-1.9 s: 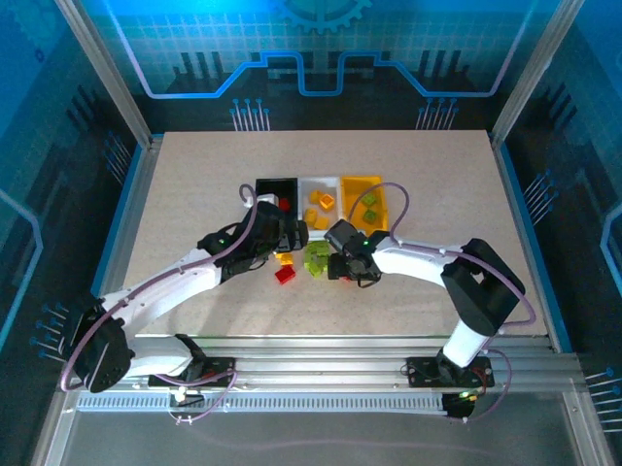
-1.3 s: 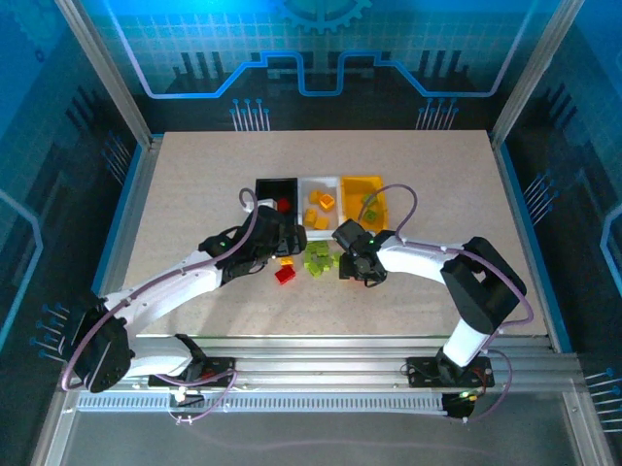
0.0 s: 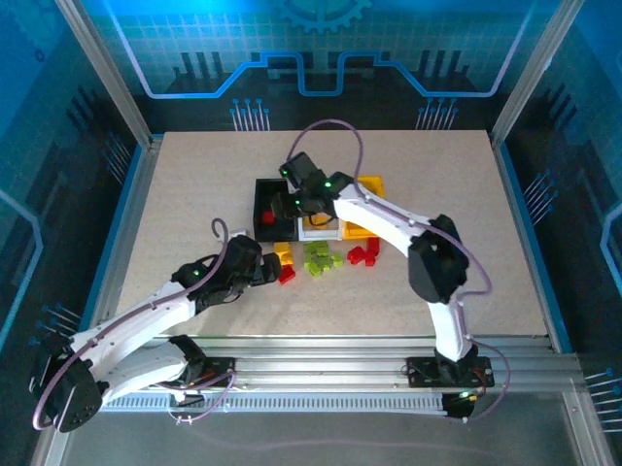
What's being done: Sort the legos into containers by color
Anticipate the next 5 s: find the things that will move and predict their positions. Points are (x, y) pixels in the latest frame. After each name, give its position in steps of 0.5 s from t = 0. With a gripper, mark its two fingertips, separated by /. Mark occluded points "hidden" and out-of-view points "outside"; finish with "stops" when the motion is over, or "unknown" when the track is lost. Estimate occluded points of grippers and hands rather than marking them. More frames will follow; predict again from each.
red lego brick: (285, 275) (285, 275) hidden hidden hidden hidden hidden (281, 337) (266, 403) (265, 409) hidden
robot's left gripper: (238, 270)/(272, 264) (236, 276)/(270, 269) (266, 271)/(298, 272) (273, 272)/(299, 276) (280, 271)/(296, 275) (280, 275)/(295, 279) (271, 214)/(287, 213) (273, 198)/(294, 196) (266, 213)/(301, 208) (249, 217)/(285, 211) (230, 219)/(267, 212)
robot's right gripper: (280, 209)/(294, 206) (264, 207)/(284, 203) (306, 218)/(326, 214) (326, 232)/(346, 230) (329, 231)/(350, 229) (332, 230)/(352, 229) (342, 229)/(362, 228) (351, 239)/(372, 239) (334, 276)/(355, 268) (296, 353)/(309, 327) (269, 429)/(273, 391)

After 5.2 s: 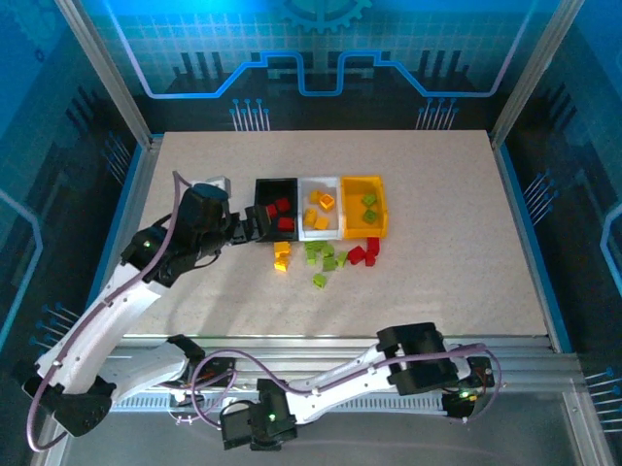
small red lego brick: (369, 259) (369, 259) (369, 259) hidden (369, 259) (369, 259) (369, 259) (369, 259) hidden hidden (276, 216)
robot's left gripper: (224, 223)/(261, 216) (217, 230)/(255, 223) (221, 229)/(258, 223) (227, 237)/(263, 230) (233, 259)/(265, 249) (238, 261)/(270, 251) (246, 256)/(277, 246) (250, 257)/(281, 247) (250, 259)/(281, 249) (248, 268)/(279, 258) (247, 276)/(278, 265)
robot's right gripper: (265, 431)/(269, 392) (261, 413)/(265, 389) (284, 383)/(288, 365) (304, 303)/(314, 290) (276, 207)/(288, 199) (262, 198)/(286, 187) (329, 232)/(352, 229) (369, 254)/(388, 255) (369, 259)/(380, 259) (349, 250)/(356, 248) (275, 213)/(284, 210)

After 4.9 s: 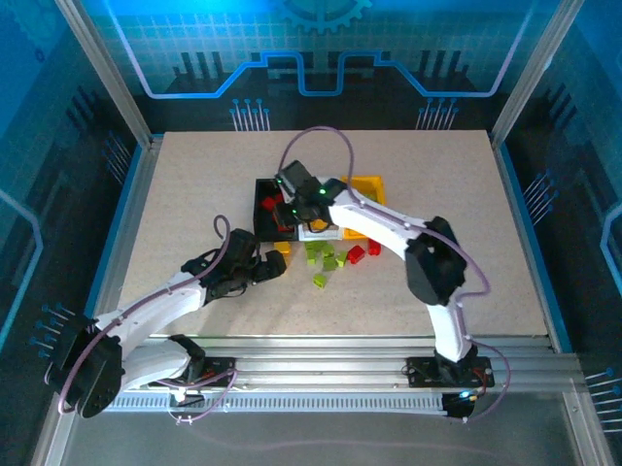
small yellow lego brick: (281, 264) hidden hidden hidden hidden hidden (325, 210) (325, 210) (325, 210) hidden hidden
green lego brick: (319, 281) (319, 281) (319, 281) (319, 281) (319, 281) (319, 281) (319, 281) hidden hidden hidden (357, 223)
robot's left gripper: (248, 275)/(279, 264) (250, 272)/(281, 264) (272, 261)/(293, 261) (284, 265)/(293, 266) (320, 195)/(329, 195) (315, 202)/(342, 202) (303, 246)/(336, 253) (306, 277)/(328, 284) (311, 280)/(322, 283) (341, 214)/(352, 215) (354, 199)/(373, 201)
robot's right gripper: (282, 216)/(289, 214) (279, 212)/(301, 207) (313, 221)/(336, 217) (331, 219)/(354, 218) (355, 233)/(379, 234) (359, 240)/(384, 240) (367, 243)/(392, 245) (371, 244)/(395, 247) (373, 242)/(398, 245) (379, 243)/(404, 247) (380, 248)/(404, 252)

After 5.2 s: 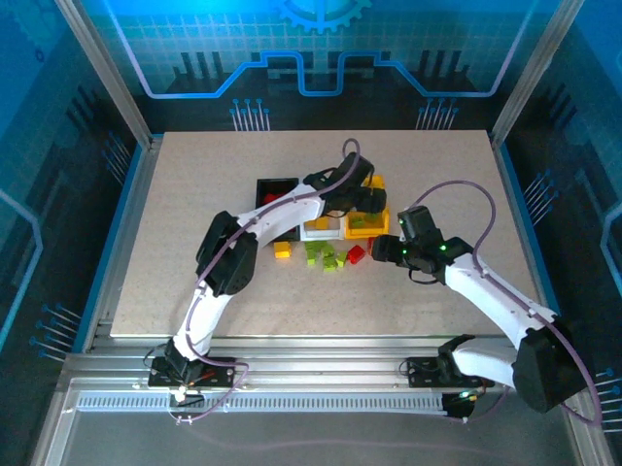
green lego brick: (311, 257) (311, 257) hidden hidden hidden hidden hidden (374, 214) (374, 214) hidden hidden
red lego brick: (374, 247) (374, 247) (374, 247) (374, 247) (374, 247) (374, 247) (374, 247) (375, 247) (379, 248) hidden (271, 221)
robot's left gripper: (350, 199)/(378, 202) (311, 227)/(334, 228) (300, 256)/(317, 258) (305, 257)/(313, 258) (330, 220)/(338, 220) (359, 200)/(373, 201) (339, 203)/(372, 206) (285, 247)/(318, 248) (262, 253)/(296, 250) (230, 271)/(265, 263) (229, 274)/(263, 266)
robot's right gripper: (378, 249)/(402, 253) (377, 248)/(400, 252) (376, 249)/(399, 253) (376, 248)/(400, 253) (377, 250)/(400, 255) (378, 253)/(401, 257) (377, 254)/(396, 258) (367, 240)/(386, 244) (375, 243)/(384, 244) (294, 221)/(303, 218) (268, 212)/(287, 207)

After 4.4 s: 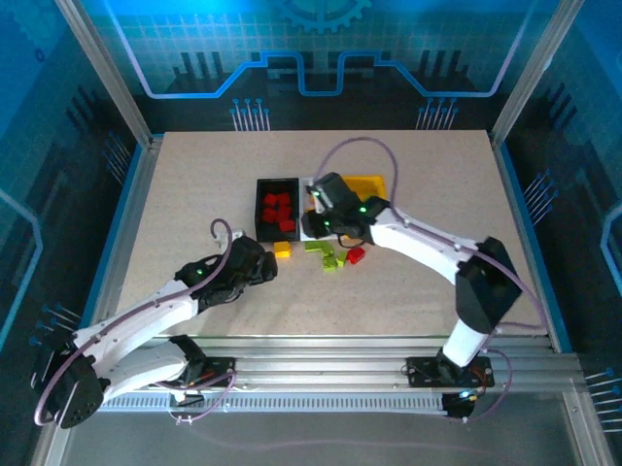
yellow lego brick: (282, 249) (282, 249) (282, 249) hidden hidden hidden hidden (328, 218) stops
robot's left gripper: (232, 270)/(267, 262) (228, 274)/(262, 266) (248, 265)/(281, 261) (273, 253)/(297, 253) (277, 252)/(291, 252) (287, 256)/(301, 257) (326, 201)/(339, 201) (319, 206)/(351, 206) (296, 227)/(330, 228) (277, 242)/(311, 241) (272, 243)/(306, 242)
robot's right gripper: (308, 224)/(318, 221) (270, 213)/(283, 209) (293, 211)/(317, 207) (325, 217)/(348, 216) (327, 211)/(350, 211) (338, 219)/(361, 220) (357, 238)/(380, 240) (359, 250)/(383, 253) (347, 251)/(371, 256) (347, 240)/(367, 249) (353, 251)/(374, 259)

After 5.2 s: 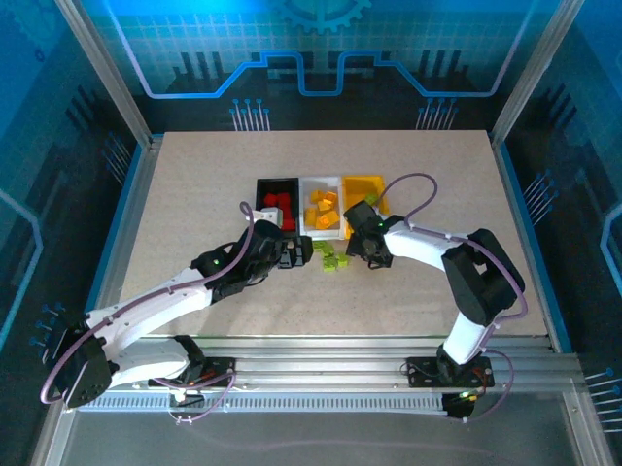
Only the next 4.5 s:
green lego brick: (342, 259) (342, 259) (342, 259) (342, 259) hidden hidden hidden hidden hidden (354, 208)
robot's left gripper: (272, 243)/(306, 242) (272, 245)/(306, 244) (269, 251)/(302, 250) (229, 270)/(263, 261) (225, 272)/(259, 263) (228, 269)/(262, 260) (231, 268)/(264, 259) (232, 269)/(265, 260) (242, 269)/(275, 261) (253, 270)/(286, 265)
robot's right gripper: (357, 250)/(380, 256) (364, 251)/(382, 253) (370, 255)/(383, 255) (290, 225)/(303, 221) (263, 212)/(286, 205) (311, 246)/(335, 240) (338, 256)/(355, 254) (341, 257)/(350, 256) (364, 229)/(370, 229) (359, 197)/(376, 198)

